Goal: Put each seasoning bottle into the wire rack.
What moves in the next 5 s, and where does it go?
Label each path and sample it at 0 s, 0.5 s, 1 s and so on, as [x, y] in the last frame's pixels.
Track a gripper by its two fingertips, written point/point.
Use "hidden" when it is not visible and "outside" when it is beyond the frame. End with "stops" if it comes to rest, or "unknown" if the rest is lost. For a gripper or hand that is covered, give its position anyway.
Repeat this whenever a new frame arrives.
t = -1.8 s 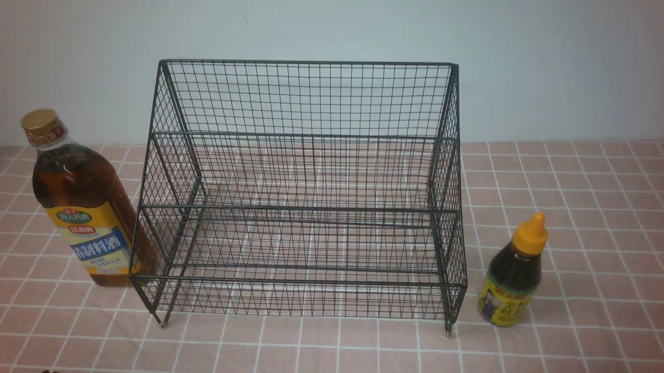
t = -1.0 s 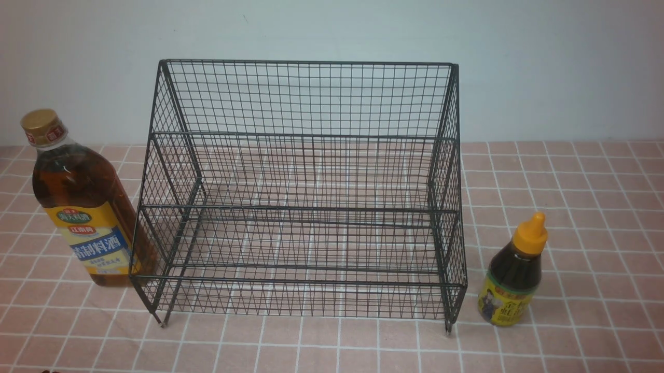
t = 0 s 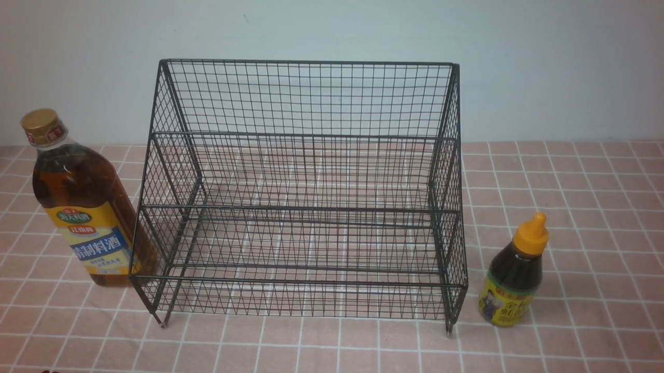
small dark sauce bottle with orange cap: [513, 276] [513, 276] [513, 276] [513, 276] [520, 233] [521, 176] [472, 152] [410, 213] [403, 238] [396, 257] [391, 255]
robot's right gripper: outside outside [560, 183]/[570, 179] [504, 230]/[540, 212] [503, 244]/[523, 236] [545, 103]/[568, 92] [465, 109]/[483, 96] [383, 176]/[402, 162] [380, 218]/[399, 205] [379, 224]/[399, 213] [439, 144]/[471, 127]

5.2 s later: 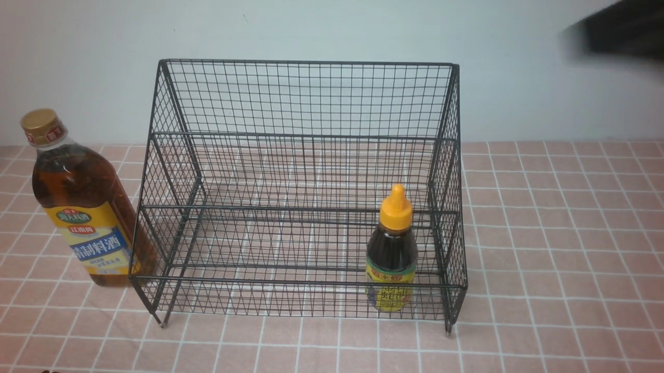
robot's left gripper: outside outside outside outside outside outside outside [44, 364]/[45, 364] outside outside [9, 105]/[78, 101]
robot's right gripper: [593, 40]/[612, 33] outside outside outside outside outside stops

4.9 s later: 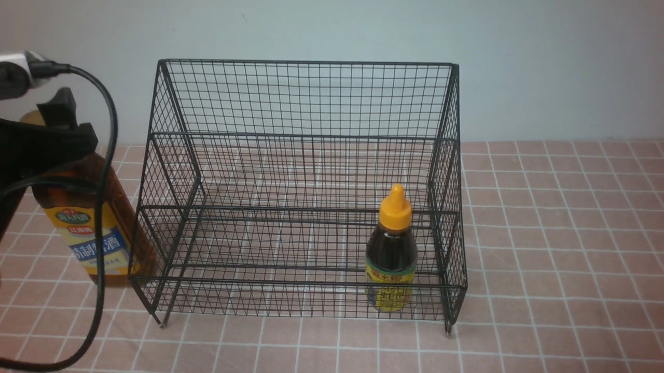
large amber cooking wine bottle: [87, 205] [87, 205] [90, 175] [48, 45] [120, 20] [192, 41] [211, 81] [221, 119] [230, 125] stops
robot's left gripper: [1, 98]/[71, 93] [41, 128]/[83, 124] [54, 109]/[85, 105] outside outside outside outside [192, 26]/[221, 24] outside outside [330, 59]/[330, 59]

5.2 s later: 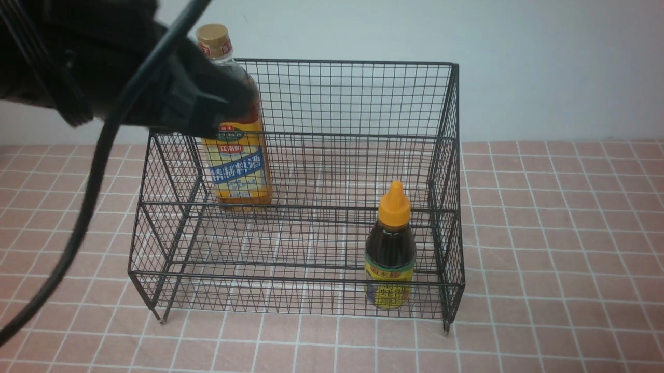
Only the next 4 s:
robot's left gripper: [249, 97]/[249, 97] [78, 76]/[78, 76] outside outside [17, 361]/[17, 361] outside stops

